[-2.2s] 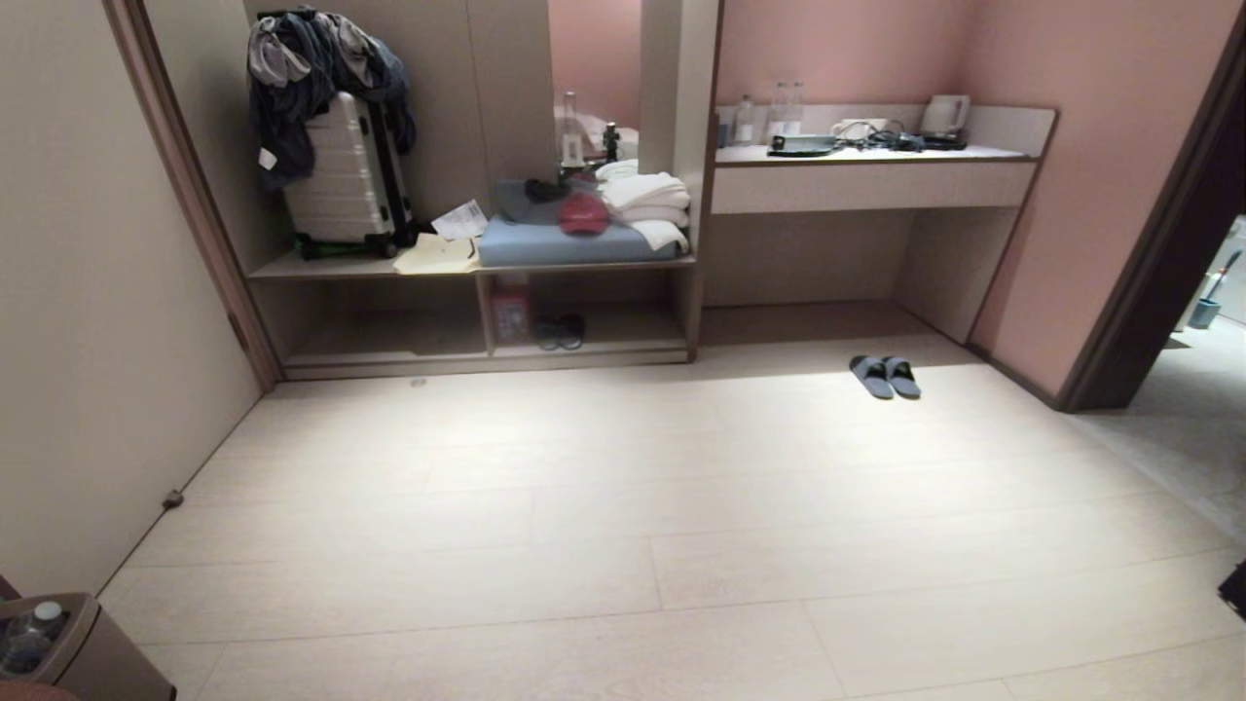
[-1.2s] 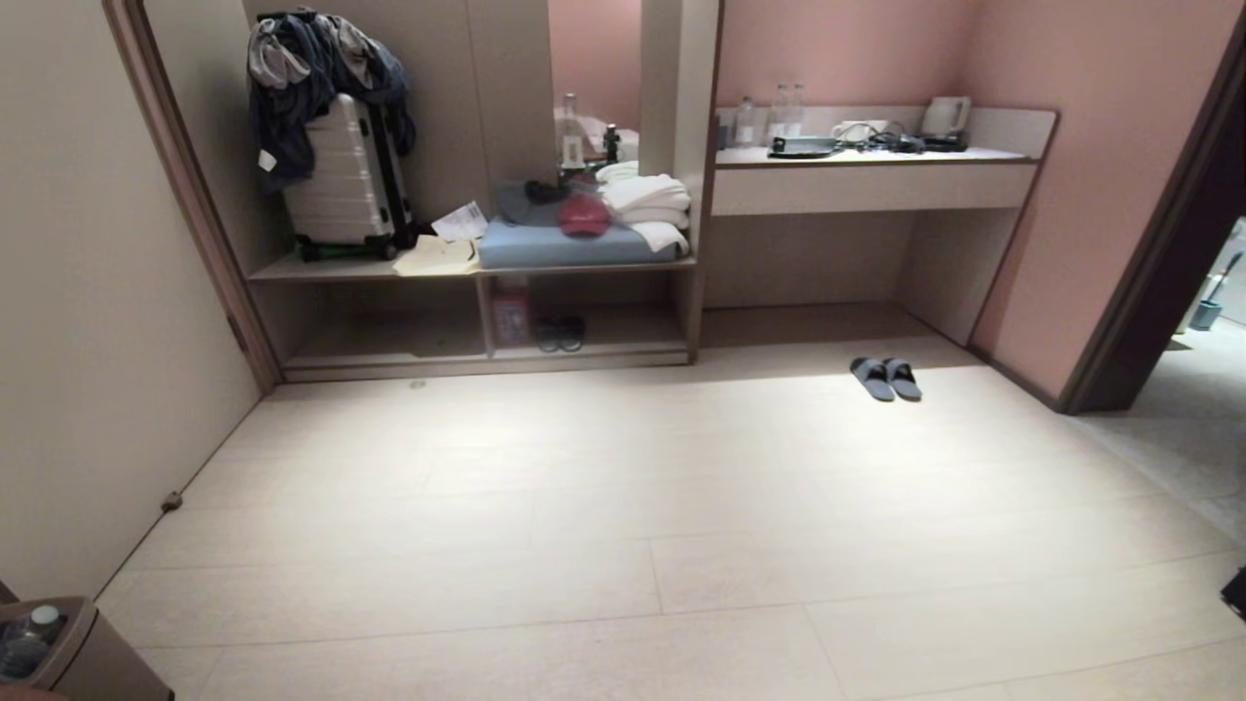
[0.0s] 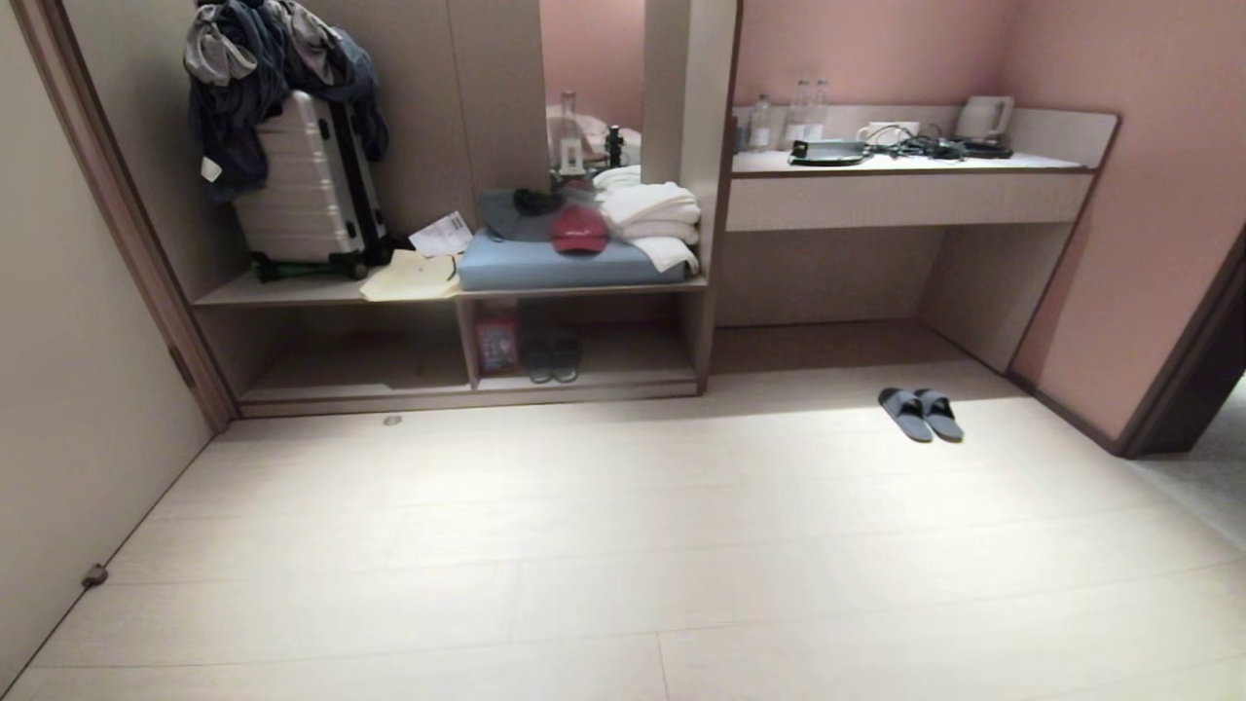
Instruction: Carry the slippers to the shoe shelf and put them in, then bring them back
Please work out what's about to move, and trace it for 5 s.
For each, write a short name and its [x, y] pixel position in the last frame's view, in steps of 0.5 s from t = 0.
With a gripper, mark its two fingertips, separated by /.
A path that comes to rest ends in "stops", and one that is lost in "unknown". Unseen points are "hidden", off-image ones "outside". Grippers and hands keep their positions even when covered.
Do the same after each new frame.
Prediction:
gray slipper: [905, 413] [921, 432] [940, 453] [961, 476] [984, 502] [1009, 530] [1029, 552] [1028, 552] [1016, 552] [980, 555] [943, 559]
gray slipper: [938, 413] [956, 432] [976, 453] [999, 476] [1024, 502] [1052, 530] [1071, 552] [1071, 552] [1058, 552] [1024, 555] [988, 559]

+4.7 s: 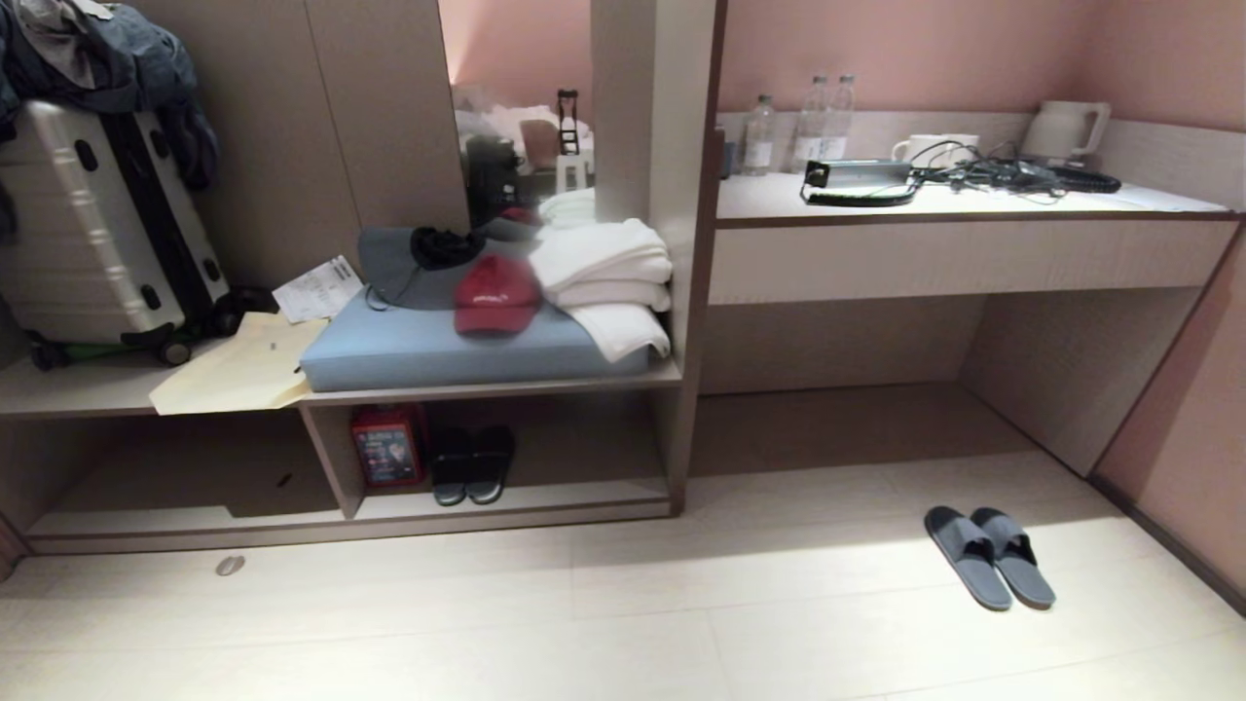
gray slipper: [968, 557] [931, 561] [892, 564] [853, 566] [814, 568] [799, 580] [799, 600] [800, 620] [816, 660] [816, 662] [816, 644]
gray slipper: [1012, 557] [976, 561] [938, 564] [899, 568] [860, 570] [847, 582] [850, 602] [853, 622] [872, 662] [872, 664] [874, 646]

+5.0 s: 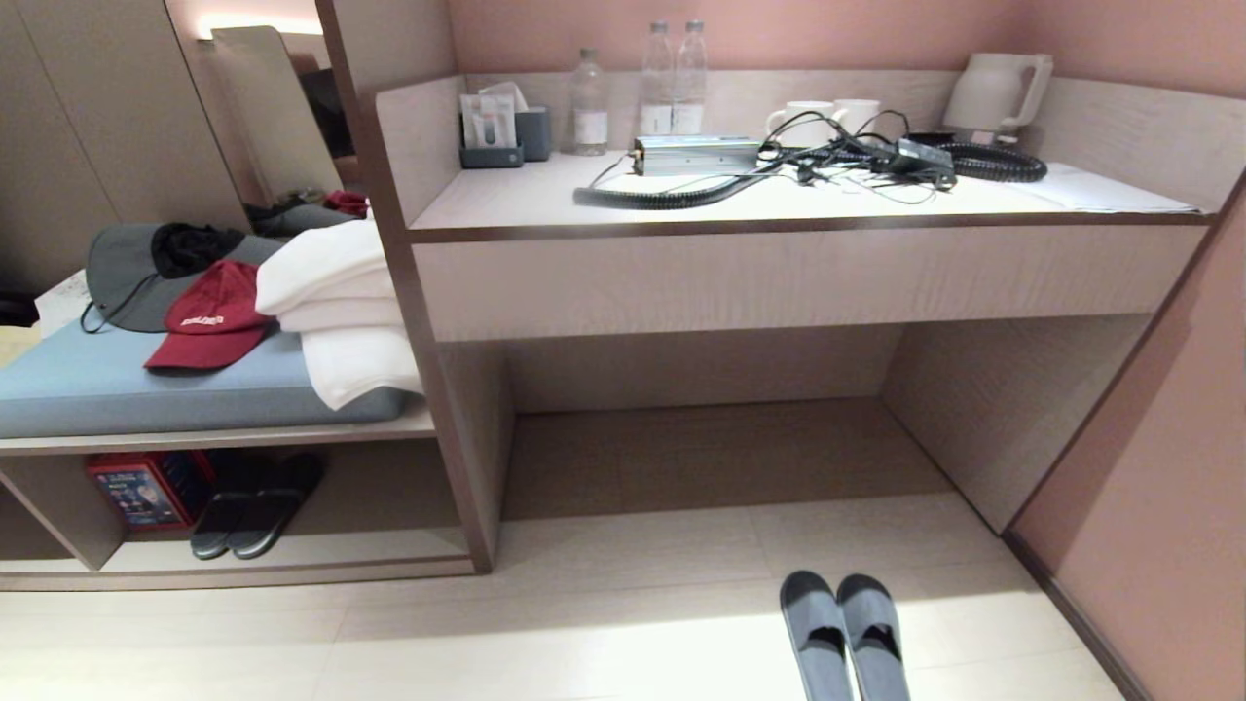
gray slipper: [816, 644] [818, 615] [820, 586] [825, 559] [833, 532] [842, 507] [853, 481] [869, 457] [889, 432] [912, 408] [945, 383]
gray slipper: [874, 646] [876, 617] [879, 588] [886, 562] [895, 536] [907, 510] [921, 485] [940, 461] [963, 437] [993, 414] [1032, 390]

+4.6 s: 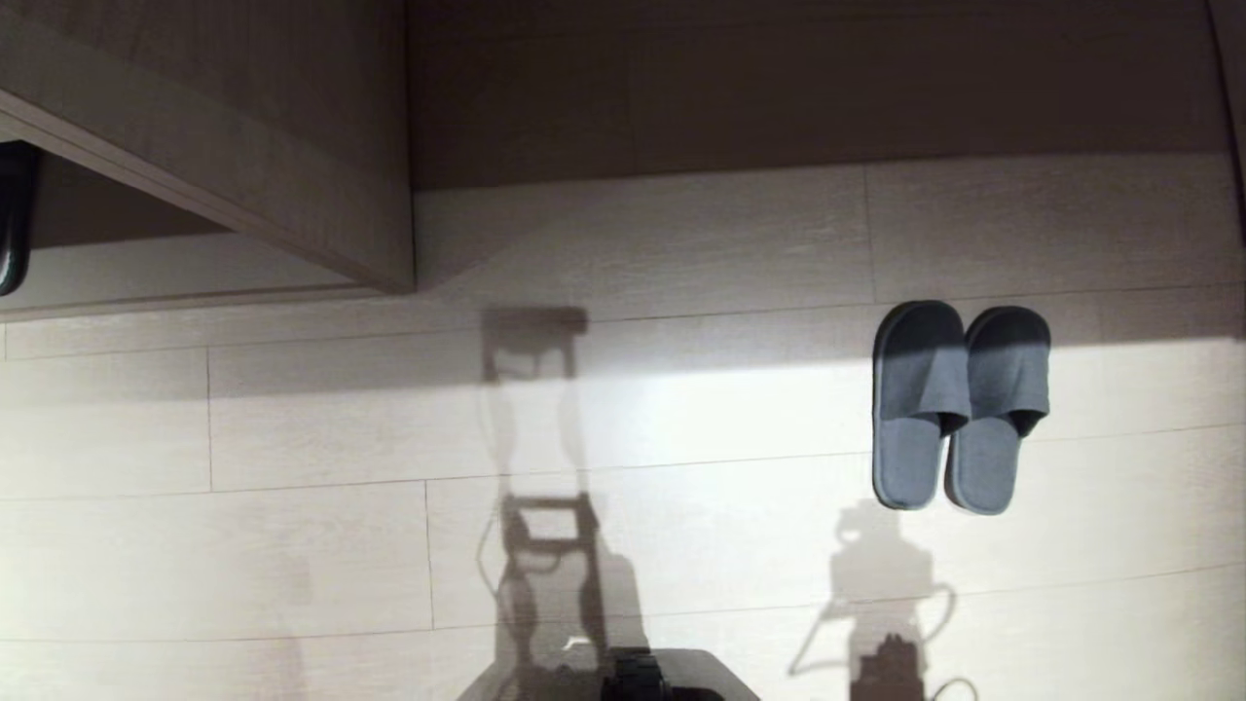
gray slipper: [917, 403] [953, 377] [988, 352] [1002, 345] stops
gray slipper: [999, 409] [1041, 385] [1083, 361] [1097, 353] [1100, 352] [1100, 352] [1100, 352] [1101, 352] [1102, 352] [1103, 348] [1106, 336]
robot's right gripper: outside outside outside outside [1237, 527]/[1241, 526] [1103, 405]/[1143, 405] [1051, 408]/[1133, 399] [1039, 405]/[1135, 397] [1028, 372]/[1125, 364] [1015, 359]/[1110, 346] [1017, 345]/[1114, 330]

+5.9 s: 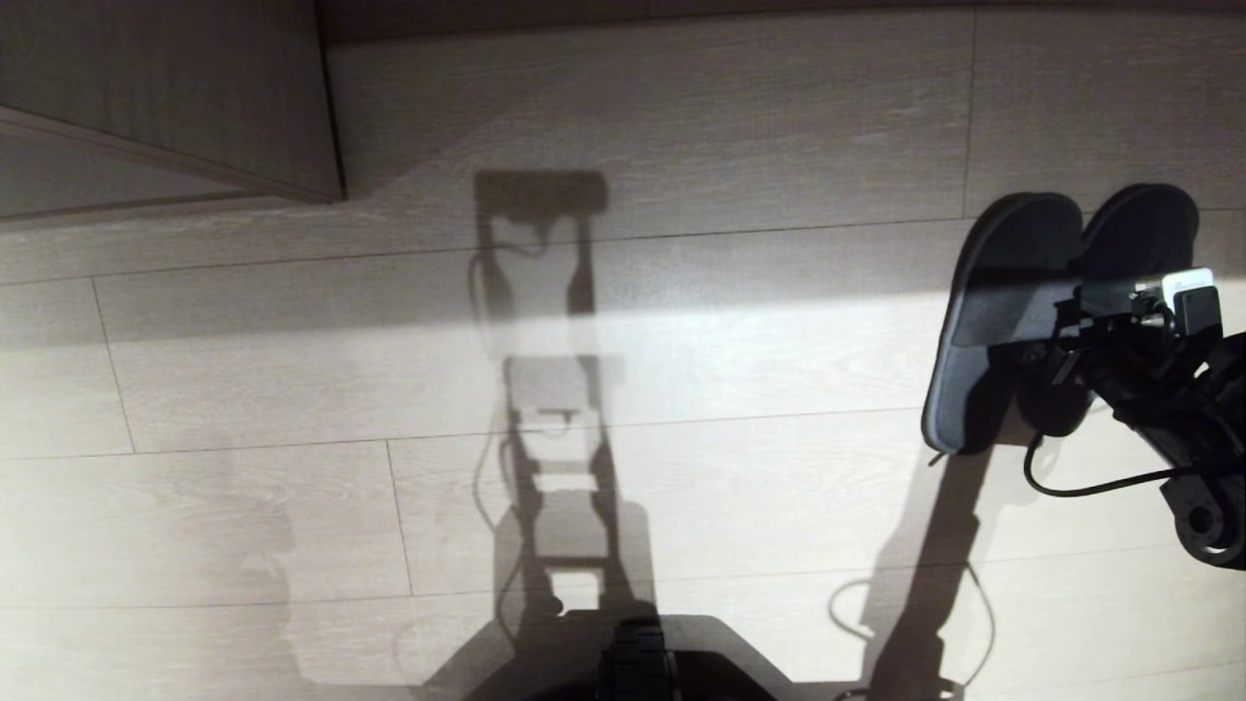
gray slipper: [1001, 321] [1006, 327] [1014, 336] [1022, 344] [1081, 312] [1157, 312] [1197, 436] [1234, 569] [1244, 655] [1244, 692] [1244, 699]
gray slipper: [1110, 312] [1112, 311] [1115, 310] [1117, 310] [1178, 278] [1242, 264] hidden hidden hidden hidden hidden
robot's right gripper: [1003, 318]/[1097, 302] [997, 332]/[1088, 314] [1019, 323]/[1066, 313] [1046, 329]/[1050, 329] [1116, 294]/[1120, 293] [1188, 286]/[1192, 285] outside outside outside outside outside

